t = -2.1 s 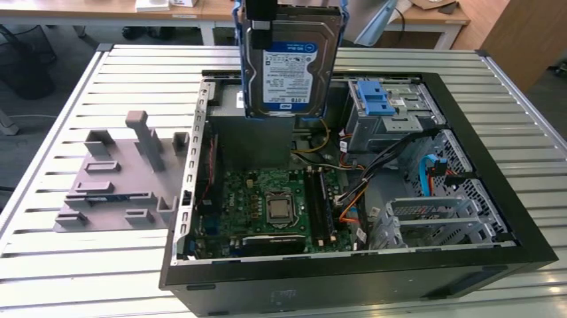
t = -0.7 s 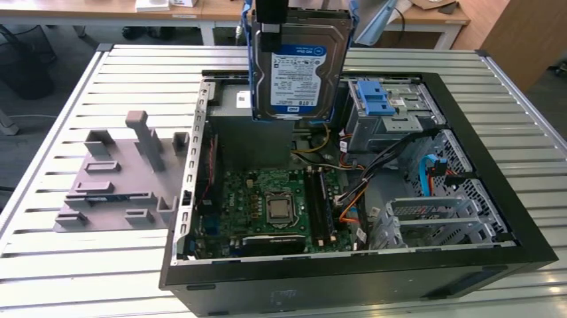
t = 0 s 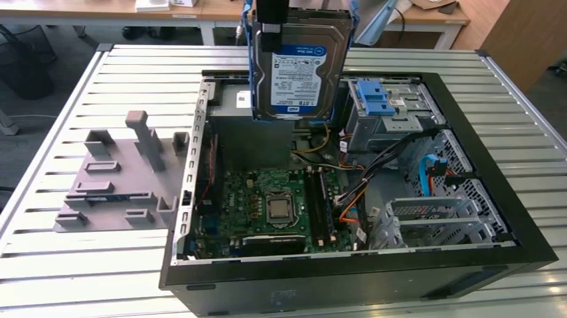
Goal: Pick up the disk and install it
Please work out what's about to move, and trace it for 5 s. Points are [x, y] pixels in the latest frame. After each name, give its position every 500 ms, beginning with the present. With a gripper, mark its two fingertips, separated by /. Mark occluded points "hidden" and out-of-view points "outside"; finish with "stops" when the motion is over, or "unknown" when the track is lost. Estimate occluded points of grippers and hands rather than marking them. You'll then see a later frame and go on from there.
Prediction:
hard disk in blue caddy: [299, 64] [299, 64] [299, 65] [299, 66] [299, 69] [300, 74] [301, 79] [303, 84] [311, 86] [322, 87] [327, 88]
black two-finger gripper: [271, 52]/[272, 42] [272, 52]/[273, 42] [272, 52]/[273, 42] [272, 54]/[273, 43] [272, 58]/[273, 46] [272, 63]/[273, 51] [273, 68]/[274, 57] [274, 74]/[275, 62] [283, 76]/[284, 64] [295, 77]/[295, 64] [301, 78]/[301, 66]

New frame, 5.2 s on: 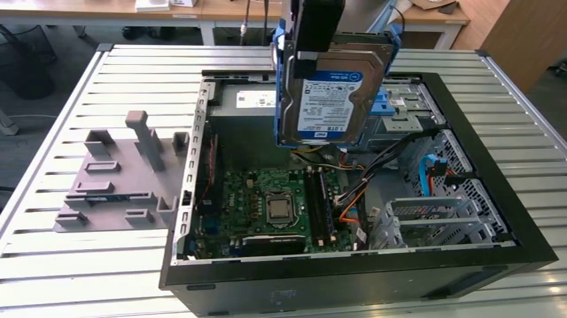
hard disk in blue caddy: [330, 88] [332, 94] [337, 101] [346, 106] [356, 108] [361, 114] [365, 120] [370, 126] [381, 128] [389, 130] [394, 133]
black two-finger gripper: [304, 79]/[303, 66] [305, 85]/[304, 72] [311, 93]/[309, 79] [320, 97]/[318, 84] [331, 100]/[328, 87] [336, 107]/[333, 93] [340, 114]/[337, 100] [345, 121]/[342, 106] [356, 123]/[352, 109] [366, 125]/[361, 111] [372, 128]/[367, 114]

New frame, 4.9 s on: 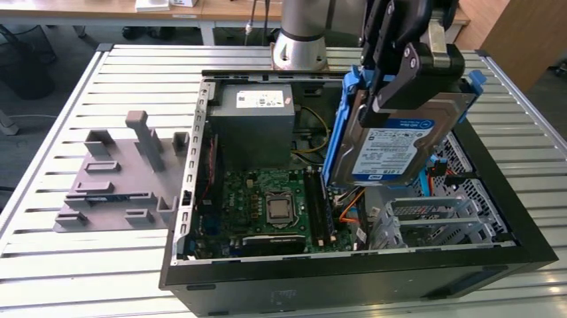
hard disk in blue caddy: [393, 133] [396, 134] [397, 136] [398, 136] [400, 137] [401, 138] [402, 140] [403, 142] [406, 144] [410, 147] [418, 149]
black two-finger gripper: [371, 127]/[367, 113] [373, 129]/[369, 115] [375, 131]/[371, 117] [377, 132]/[372, 118] [378, 133]/[373, 119] [379, 134]/[374, 120] [381, 136]/[375, 122] [382, 139]/[376, 124] [385, 142]/[380, 127] [390, 145]/[385, 130] [398, 148]/[392, 133]

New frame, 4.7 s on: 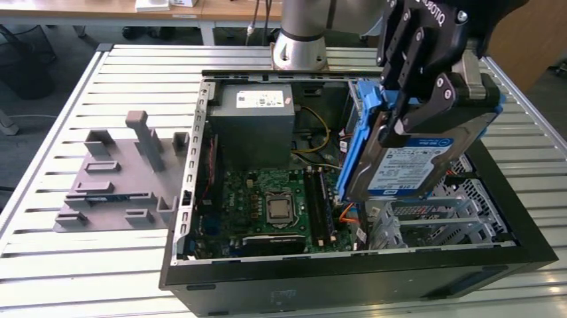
hard disk in blue caddy: [412, 148] [422, 150] [431, 151] [437, 152] [442, 153] [450, 156] [457, 158] [462, 161] [467, 163] [471, 165] [474, 166]
black two-finger gripper: [392, 147]/[386, 132] [402, 148]/[397, 133] [413, 150]/[407, 135] [421, 151]/[414, 136] [425, 153]/[418, 138] [434, 156]/[426, 141] [442, 159]/[434, 144] [448, 161]/[440, 146] [454, 163]/[446, 148] [459, 165]/[450, 150] [462, 166]/[453, 151]

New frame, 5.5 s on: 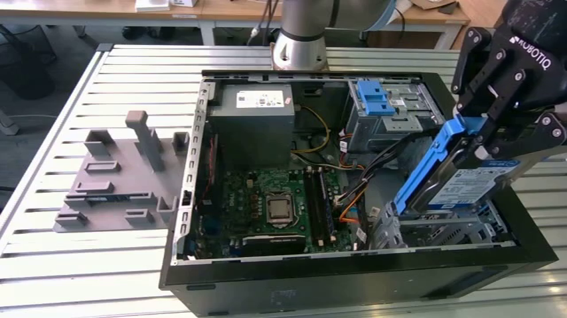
hard disk in blue caddy: [476, 168] [474, 170] [472, 172] [470, 174] [468, 177] [466, 179] [465, 180] [463, 182] stops
black two-finger gripper: [465, 168]/[456, 153] [463, 170]/[454, 155] [461, 172]/[453, 157] [459, 174]/[451, 159] [457, 177]/[449, 162] [455, 178]/[447, 163] [454, 180]/[446, 165] [452, 181]/[444, 166] stops

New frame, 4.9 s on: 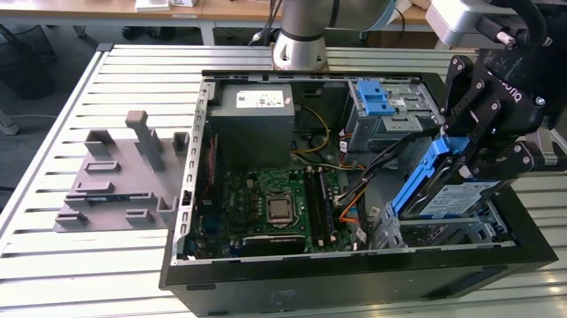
hard disk in blue caddy: [460, 185] [459, 186] [457, 188] [454, 191] [451, 193] [449, 195] [448, 197] [447, 198] [445, 200] [443, 202] [441, 204]
black two-finger gripper: [450, 185]/[442, 170] [449, 185]/[441, 170] [447, 187]/[440, 172] [444, 190]/[437, 175] [442, 192]/[435, 178] [440, 195]/[433, 180] [438, 196]/[431, 182] [437, 197]/[430, 183] [436, 199]/[429, 185] [434, 201]/[427, 187] [432, 203]/[425, 189]

